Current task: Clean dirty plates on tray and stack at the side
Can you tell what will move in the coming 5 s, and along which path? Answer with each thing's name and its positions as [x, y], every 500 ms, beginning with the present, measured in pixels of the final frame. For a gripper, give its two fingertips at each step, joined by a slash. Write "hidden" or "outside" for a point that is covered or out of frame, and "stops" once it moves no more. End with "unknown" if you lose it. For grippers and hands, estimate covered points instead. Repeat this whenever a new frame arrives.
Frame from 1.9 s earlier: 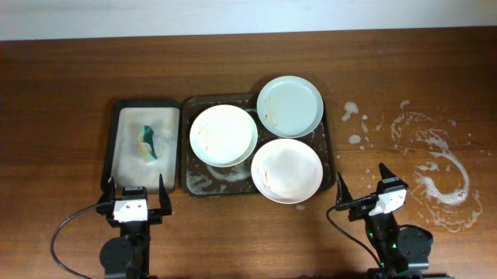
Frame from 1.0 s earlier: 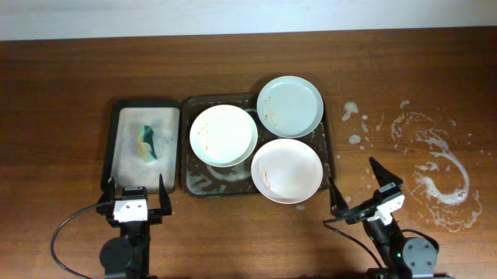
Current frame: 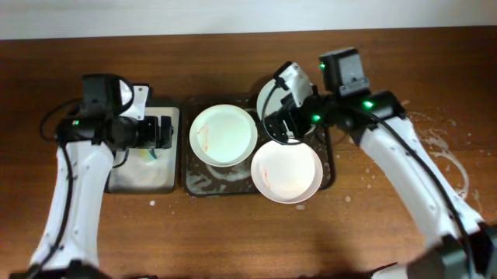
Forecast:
green and yellow sponge: [147, 143] [147, 143] [147, 143] [147, 143] [135, 149] [130, 153] [132, 153] [135, 151] [134, 130] [167, 111] [210, 132]
robot's left gripper: [133, 130]/[171, 131] [116, 132]/[155, 126] [112, 134]/[150, 126] [133, 137]/[140, 136] [131, 150]/[131, 150] [127, 145]/[151, 135] [119, 155]/[143, 145] [134, 144]/[134, 143] [136, 118]/[136, 118] [160, 109]/[160, 109] [227, 124]/[227, 124]
robot's right gripper: [260, 128]/[283, 105] [253, 124]/[266, 125] [246, 138]/[255, 138] [251, 137]/[251, 137] [250, 138]/[251, 138] [253, 133]/[253, 133] [252, 134]/[252, 134] [251, 134]/[252, 134] [251, 134]/[251, 134] [251, 133]/[252, 133] [256, 134]/[256, 134]

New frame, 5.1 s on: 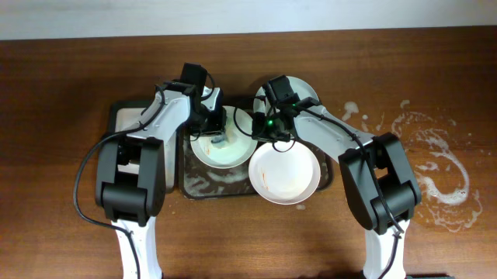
cream plate: [224, 137] [222, 136] [223, 135] [223, 135] [224, 134] [223, 133] [233, 126] [258, 108] [274, 100] [278, 106] [281, 111]
green and yellow sponge: [218, 138] [203, 111] [212, 119] [221, 127] [230, 136] [204, 131] [192, 97] stops
robot's left gripper: [225, 130]/[225, 130] [200, 108]/[201, 108] [221, 136]/[221, 136] [196, 125]/[196, 125] [234, 127]/[235, 127] [204, 123]/[204, 123] [198, 89]/[198, 89] [191, 83]/[191, 83] stops
robot's right gripper: [256, 134]/[256, 134] [255, 134]/[255, 134] [256, 133]/[256, 133] [254, 133]/[254, 133] [256, 133]/[256, 133] [256, 133]/[256, 133] [287, 100]/[287, 100] [282, 84]/[283, 84] [272, 77]/[272, 77] [272, 102]/[272, 102] [301, 104]/[316, 108]

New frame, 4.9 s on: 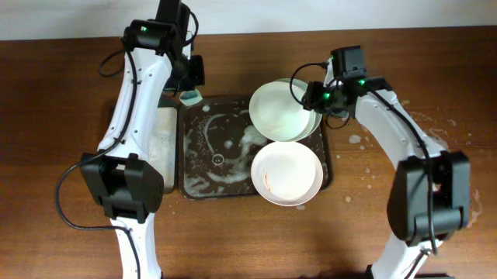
cream plate: [281, 111] [281, 111] [280, 73] [319, 89] [412, 99] [430, 141] [437, 158] stops
pale pink plate: [287, 174] [287, 174] [287, 174] [287, 174] [287, 174] [287, 174] [287, 174] [251, 154] [224, 145] [216, 150] [219, 149]
pale blue plate: [289, 109] [288, 109] [276, 109] [276, 109] [276, 109] [276, 109] [276, 109] [276, 108] stops
green and yellow sponge: [190, 96] [190, 98] [189, 98] [189, 98] [189, 96] [191, 96] [194, 97] [186, 100] [205, 129] [208, 151] [206, 150]
robot's left gripper: [192, 85]/[192, 85] [191, 87]/[192, 87] [190, 88]/[190, 88] [190, 87]/[190, 87] [190, 86]/[190, 86] [191, 83]/[191, 83] [195, 86]/[196, 86] [190, 87]/[190, 87] [212, 127]/[212, 127] [207, 148]/[207, 148] [201, 130]/[201, 130]
robot's right gripper: [303, 100]/[320, 104] [302, 111]/[315, 114] [313, 84]/[313, 84] [357, 91]/[357, 91] [446, 116]/[447, 117] [446, 129]/[464, 152] [312, 164]/[327, 165] [300, 154]/[300, 154] [261, 143]/[262, 143] [248, 153]/[248, 153] [251, 155]/[251, 155]

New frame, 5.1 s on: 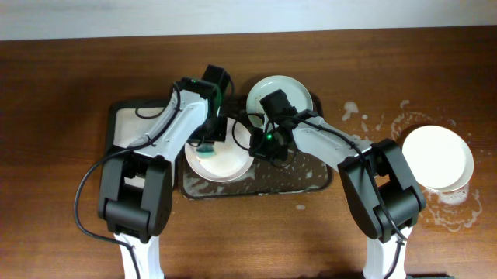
pale pink plate: [220, 149] [220, 149] [220, 149] [220, 149] [219, 149] [232, 142] [294, 110] [307, 108] [315, 109] [306, 125] [336, 115]
green and yellow sponge: [205, 150] [202, 150] [206, 136] [213, 156] [205, 144] [210, 113] [206, 127] stops
robot's left gripper: [208, 140]/[208, 140] [188, 148]/[189, 148] [209, 128]/[209, 128] [216, 149]/[216, 149] [192, 142]/[192, 142] [196, 98]/[196, 98] [205, 116]/[205, 116] stops
robot's right gripper: [252, 154]/[253, 154] [250, 155]/[250, 155] [252, 154]/[252, 154] [252, 154]/[252, 154] [251, 154]/[251, 154] [251, 154]/[251, 154] [340, 103]/[340, 103] [328, 106]/[328, 106] [335, 103]/[335, 103] [331, 112]/[331, 112] [372, 121]/[373, 121]

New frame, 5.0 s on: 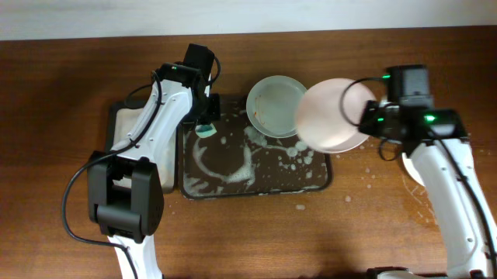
pale pink plate: [336, 115] [461, 146] [439, 157] stops
pale blue plate: [280, 106] [280, 106] [280, 106] [280, 106] [273, 125] [272, 133] [268, 133] [266, 133] [264, 133] stops
green and yellow sponge: [205, 129] [206, 127] [206, 126] [206, 126] [207, 126] [207, 125] [246, 121] [245, 132] [249, 124] [252, 132] [245, 111]
robot's left gripper: [207, 118]/[207, 118] [207, 116]/[207, 116] [207, 115]/[207, 115] [208, 115]/[208, 115] [208, 114]/[208, 114] [208, 113]/[208, 113] [236, 106]/[236, 106] [248, 125]/[248, 125] [242, 100]/[242, 100] [257, 135]/[257, 135] [229, 125]/[229, 125]
robot's right gripper: [372, 121]/[373, 121] [493, 171]/[494, 171] [445, 159]/[457, 175] [307, 90]/[323, 93] [300, 122]/[300, 122] [293, 129]/[306, 132] [298, 136]/[298, 136] [297, 136]/[297, 136] [295, 137]/[295, 137] [295, 137]/[295, 137] [290, 137]/[290, 137]

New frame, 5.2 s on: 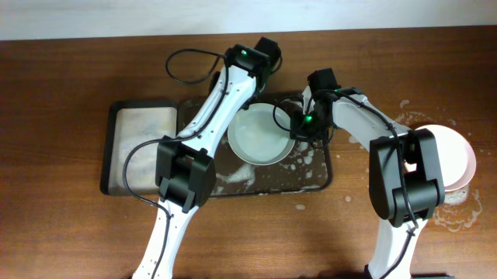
pale blue plate: [261, 133] [262, 133] [262, 134] [281, 119] [310, 94] [313, 92] [317, 90] [314, 97] [302, 119] [352, 128] [436, 122]
green and yellow sponge: [242, 102] [257, 135] [242, 113] [229, 96] [217, 100] stops
robot's left gripper: [218, 98]/[218, 98] [263, 128]/[263, 128] [235, 125]/[235, 125] [218, 95]/[218, 95] [222, 88]/[222, 88] stops
robot's right gripper: [293, 137]/[294, 137] [295, 137]/[295, 137] [292, 137]/[292, 137] [297, 136]/[297, 136] [337, 90]/[337, 90] [341, 88]/[341, 88] [341, 88]/[341, 88] [338, 94]/[338, 94] [333, 102]/[334, 102] [355, 119]/[355, 119] [493, 170]/[493, 170]

